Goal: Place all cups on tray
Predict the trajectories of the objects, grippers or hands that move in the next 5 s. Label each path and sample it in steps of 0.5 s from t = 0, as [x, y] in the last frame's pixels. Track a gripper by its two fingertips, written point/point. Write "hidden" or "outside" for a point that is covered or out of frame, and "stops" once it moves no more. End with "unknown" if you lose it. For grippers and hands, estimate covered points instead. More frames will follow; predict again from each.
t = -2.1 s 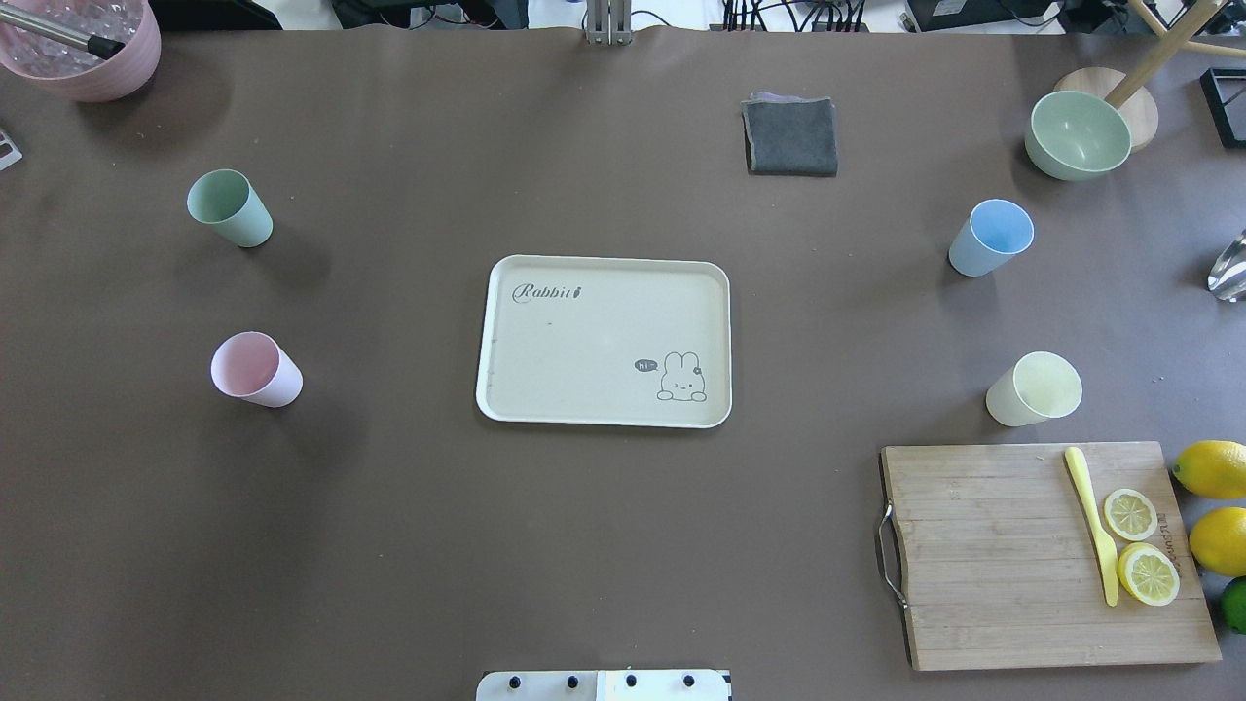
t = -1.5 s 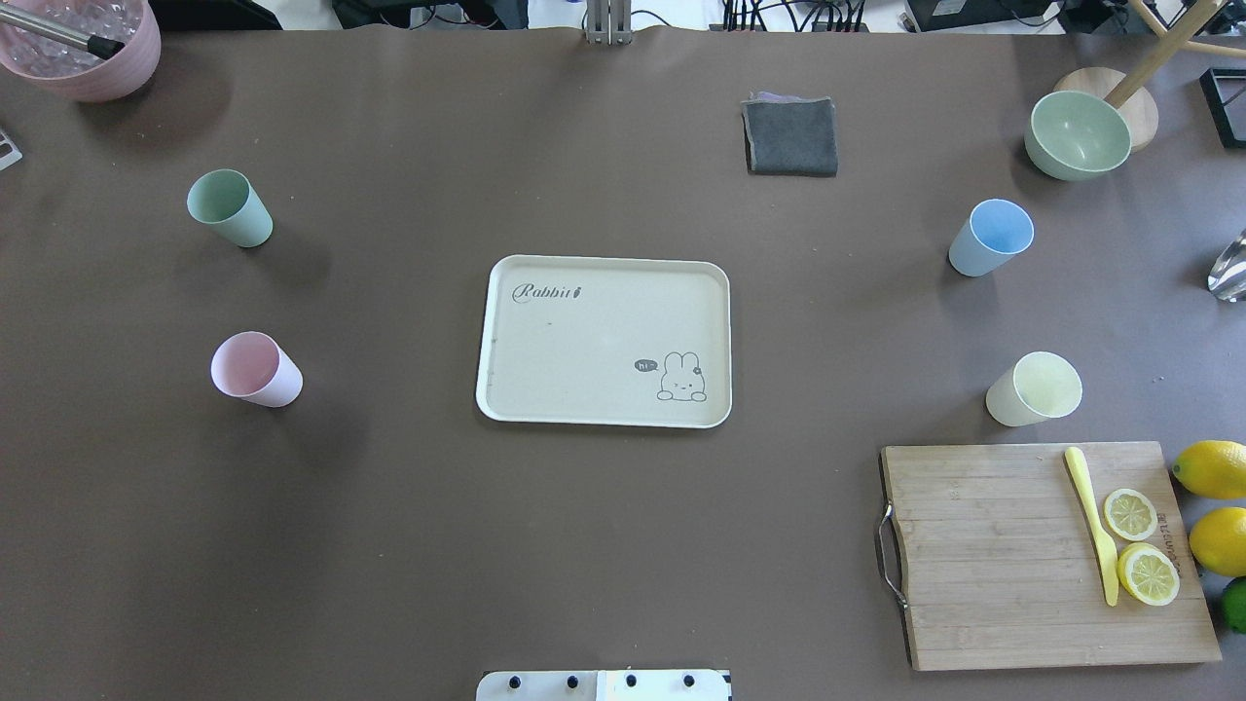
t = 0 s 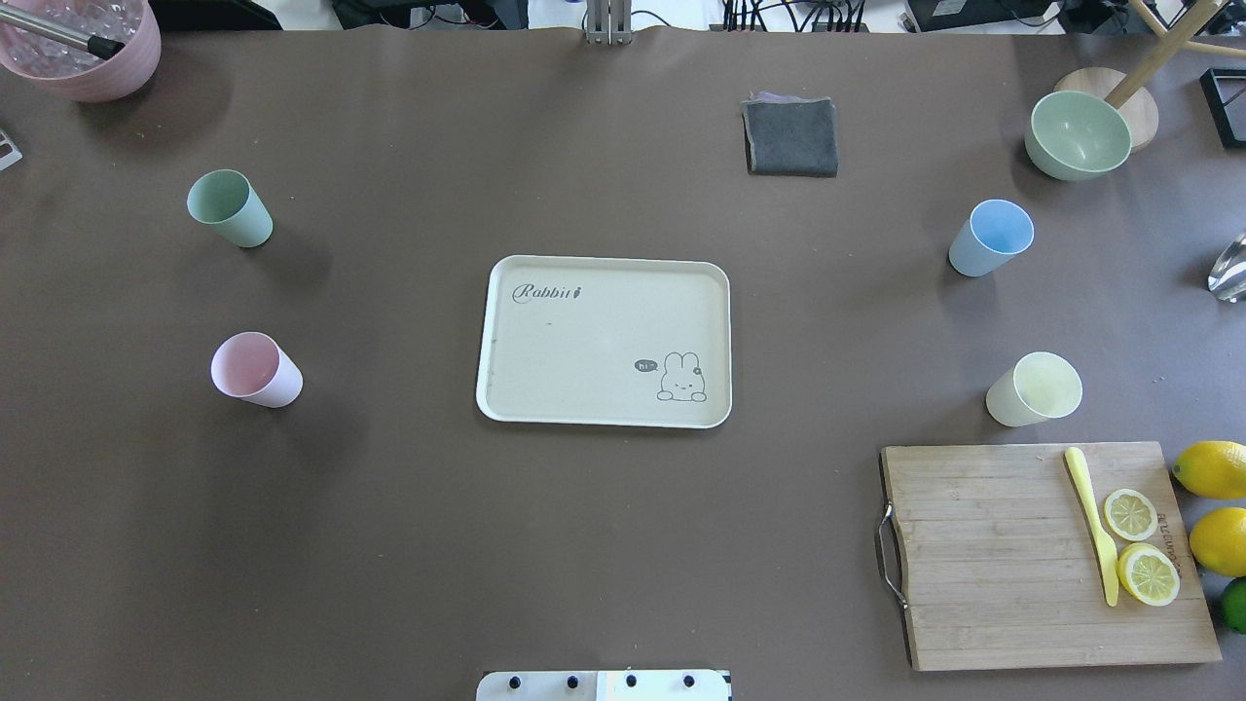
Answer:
green cup: [230, 208] [230, 208] [230, 208] [232, 209] [237, 212] [276, 210] [408, 201] [496, 231] [522, 259] [528, 270] [530, 273]
robot's left gripper: outside outside [80, 155]/[143, 168] [189, 184]/[242, 194] [202, 212]/[222, 218] [260, 195]/[261, 195] [393, 207]/[394, 207] [470, 233]/[472, 233] [499, 264]/[502, 264] [480, 255]/[532, 259] [356, 178]/[428, 187]
robot's right gripper: outside outside [1145, 216]/[1222, 216] [1115, 219]/[1191, 219] [1112, 217]/[1188, 217] [1114, 219]/[1190, 219] [1117, 221]/[1193, 221] [1113, 224]/[1190, 223] [1099, 234]/[1174, 232] [1074, 223]/[1149, 221] [1036, 200]/[1108, 200]

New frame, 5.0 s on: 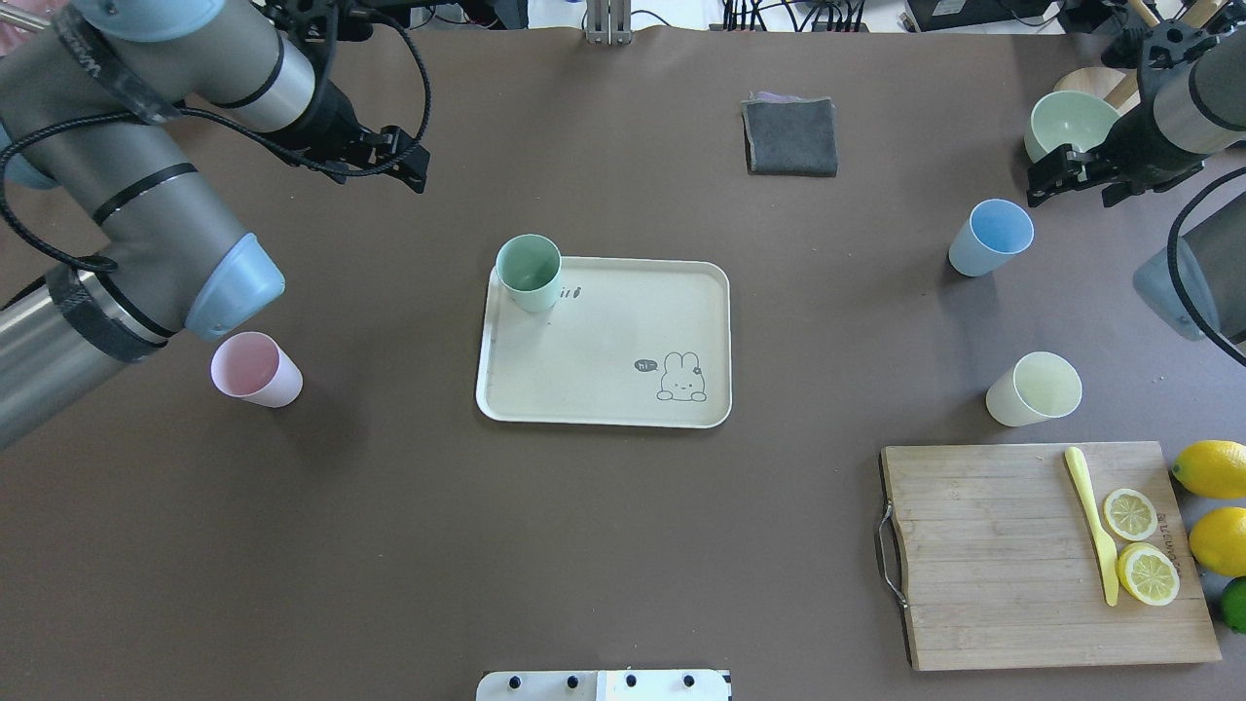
blue cup: [991, 238] [991, 238] [989, 236] [894, 228] [783, 228] [702, 279] [701, 294] stops
pink cup: [257, 370] [257, 370] [257, 370] [257, 370] [257, 370] [257, 370] [257, 370] [257, 370] [257, 370] [259, 374] [297, 362]
robot's left gripper: [353, 177]/[424, 186] [314, 168]/[386, 180] [313, 169]/[384, 181] [291, 162]/[362, 173] [173, 169]/[242, 186] [144, 176]/[213, 196] [126, 192]/[196, 211] [117, 284]/[186, 297] [170, 357]/[233, 367] [203, 376]/[235, 382] [267, 359]/[269, 359]
robot's right gripper: [1035, 201]/[1106, 200] [1014, 220]/[1062, 219] [1009, 225]/[1019, 225] [969, 196]/[971, 196] [828, 212]/[830, 212] [733, 279]/[736, 280] [706, 262]/[747, 275] [759, 176]/[834, 198] [896, 153]/[981, 163] [992, 166]/[1079, 168] [1080, 220]/[1167, 217]

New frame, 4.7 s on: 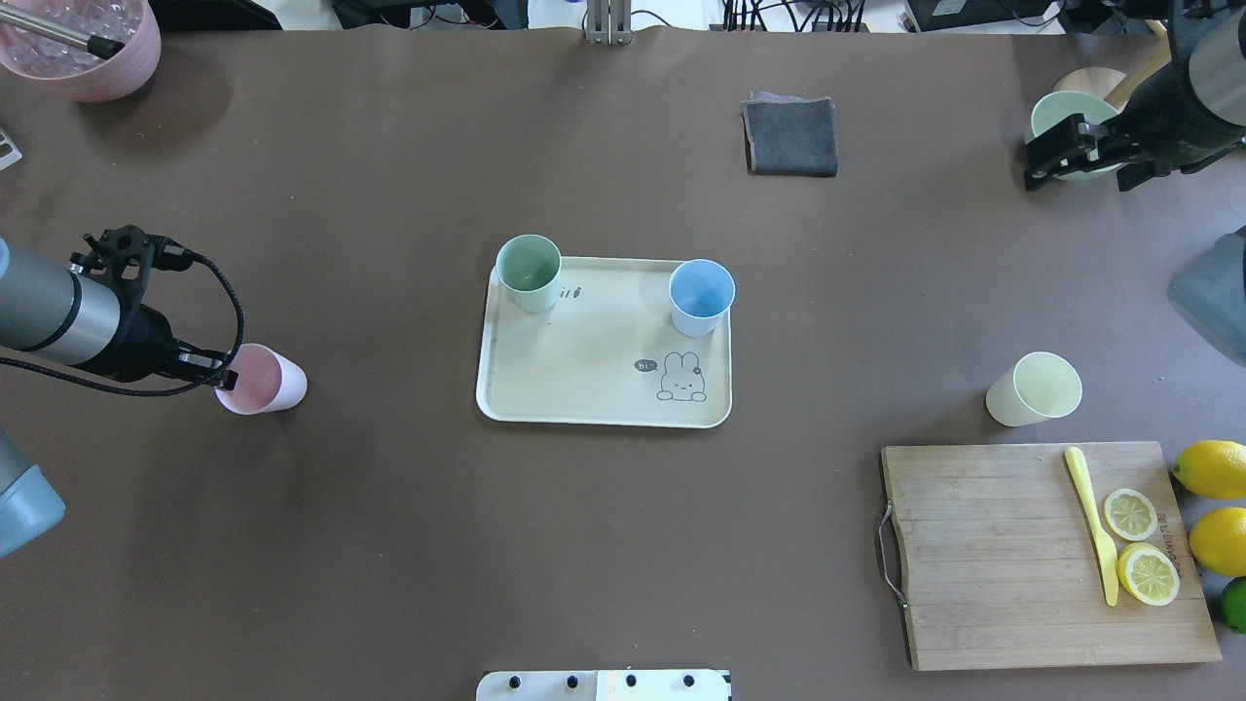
pink cup: [261, 380] [344, 351] [493, 355] [506, 357] stops
pale yellow cup: [1034, 389] [1034, 389] [1034, 389] [1034, 389] [1034, 389] [1034, 389] [1031, 394] [951, 353] [862, 337] [741, 358] [690, 381]
robot's left gripper: [225, 376]/[238, 379] [325, 334]/[326, 334] [457, 351]/[459, 351] [479, 355]/[501, 356] [427, 296]/[501, 297] [356, 244]/[433, 251] [351, 241]/[428, 249] [337, 230]/[414, 237] [216, 187]/[290, 204] [146, 163]/[220, 185] [142, 164]/[216, 186]
robot's right gripper: [1031, 185]/[1118, 184] [1121, 265]/[1205, 261] [1153, 309]/[1232, 305] [1140, 319]/[1218, 317] [1091, 346]/[1168, 346] [1048, 382]/[1116, 382] [1062, 396]/[1067, 396] [996, 360]/[1000, 360] [843, 338]/[846, 339] [733, 372]/[736, 373] [702, 369]/[722, 373]

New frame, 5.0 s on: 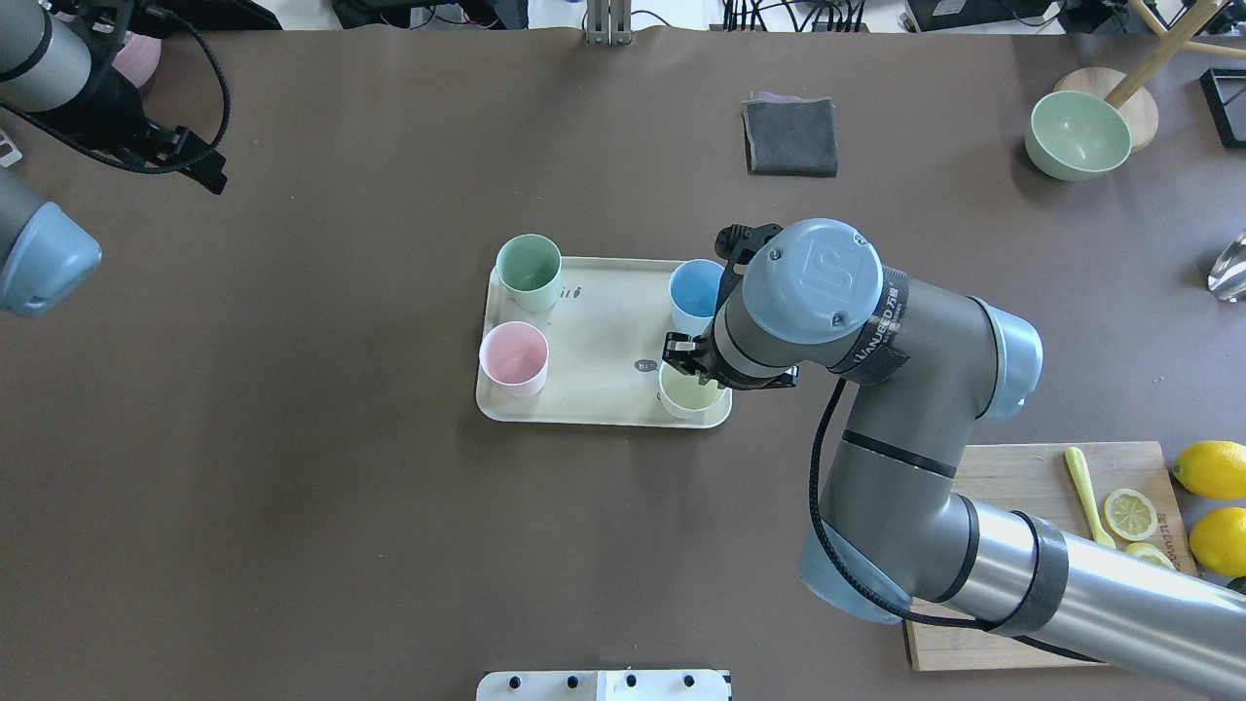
robot's left gripper: [142, 164]/[215, 187] [107, 164]/[181, 181] outside outside outside outside outside outside outside stops
robot's right gripper: [701, 368]/[724, 372] [716, 295]/[792, 311] [899, 206]/[986, 207] [1168, 168]/outside outside outside outside outside outside outside outside

